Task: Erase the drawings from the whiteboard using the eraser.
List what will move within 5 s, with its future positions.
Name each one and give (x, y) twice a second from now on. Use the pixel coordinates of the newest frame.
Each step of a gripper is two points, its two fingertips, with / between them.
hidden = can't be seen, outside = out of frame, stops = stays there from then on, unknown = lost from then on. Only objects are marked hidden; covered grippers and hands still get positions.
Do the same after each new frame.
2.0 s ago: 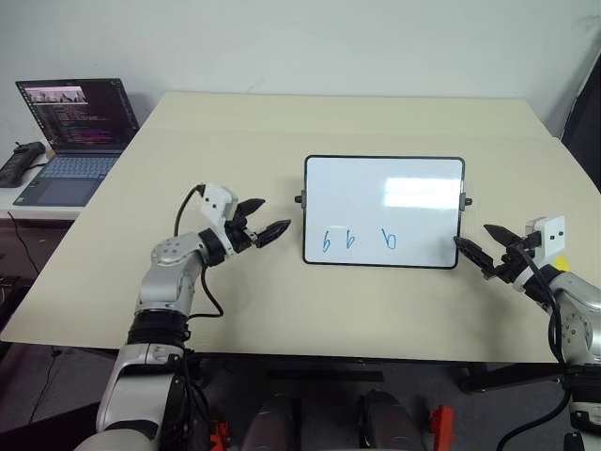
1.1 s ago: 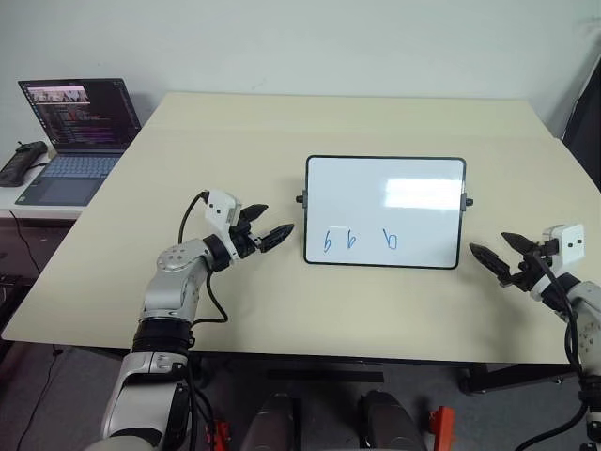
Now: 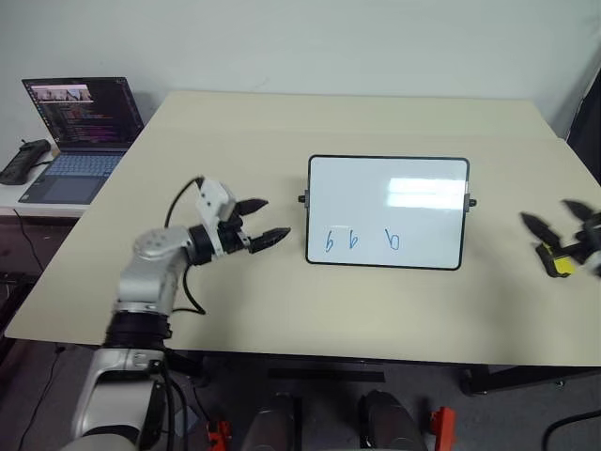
yellow and black eraser: (552, 258) (552, 258) (552, 258) (552, 258) (552, 258) (472, 244) (360, 227) (325, 224) (321, 260) (347, 226) (421, 237)
left gripper: (269, 201)/(291, 228) (383, 208)/(396, 251) (410, 217)/(425, 260) (412, 226)/(425, 269) (408, 228)/(423, 271) (358, 230)/(374, 271) (291, 232)/(308, 270) (275, 236)/(292, 271) (274, 235)/(292, 271) (277, 219)/(296, 254) (284, 224)/(300, 261)
right gripper: (520, 212)/(562, 200) (568, 243)/(599, 228) (563, 263)/(598, 245) (546, 257)/(580, 253) (546, 257)/(566, 252) (464, 246)/(479, 237) (350, 231)/(361, 217) (314, 231)/(323, 215) (311, 267)/(319, 250) (326, 235)/(345, 215) (399, 242)/(419, 227)

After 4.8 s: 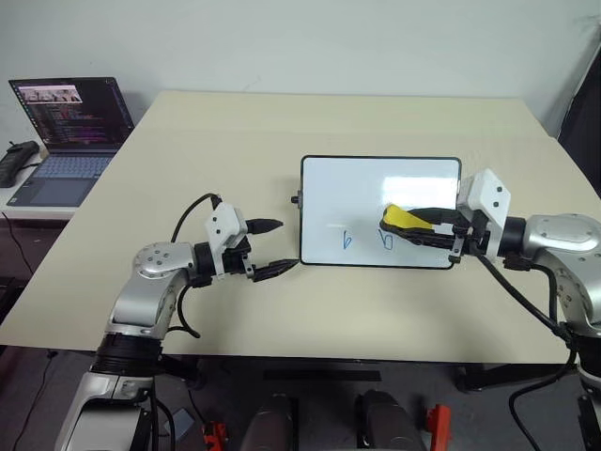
yellow and black eraser: (407, 222) (449, 267) (447, 264) (429, 247) (399, 224) (363, 212) (352, 218) (353, 246) (402, 269) (477, 267) (470, 231)
left gripper: (284, 224)/(300, 260) (285, 224)/(300, 262) (285, 225)/(300, 263) (286, 226)/(300, 264) (289, 227)/(303, 266) (291, 229)/(305, 268) (291, 229)/(305, 268) (291, 227)/(306, 265) (290, 223)/(305, 262) (289, 217)/(303, 256) (291, 212)/(305, 252)
right gripper: (384, 226)/(406, 211) (427, 274)/(446, 257) (425, 272)/(443, 253) (408, 255)/(426, 237) (380, 231)/(397, 214) (349, 218)/(362, 202) (340, 224)/(350, 209) (339, 251)/(351, 236) (384, 275)/(400, 259) (454, 275)/(475, 258) (447, 238)/(469, 221)

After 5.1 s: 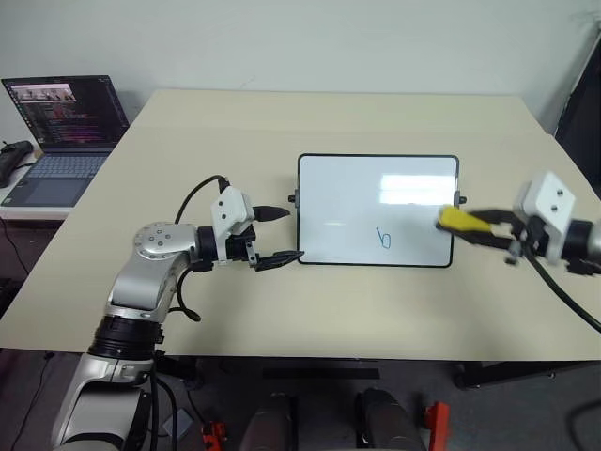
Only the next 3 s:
yellow and black eraser: (464, 222) (406, 221) (385, 236) (390, 247) (511, 207) (531, 229) (527, 239)
left gripper: (291, 212)/(305, 252) (305, 228)/(318, 268) (303, 235)/(316, 273) (303, 233)/(316, 273) (302, 217)/(316, 256) (308, 216)/(322, 255) (299, 215)/(313, 253)
right gripper: (442, 229)/(464, 212) (392, 224)/(408, 212) (373, 239)/(387, 226) (374, 252)/(390, 238) (499, 212)/(520, 200) (523, 232)/(544, 224) (508, 241)/(540, 232)

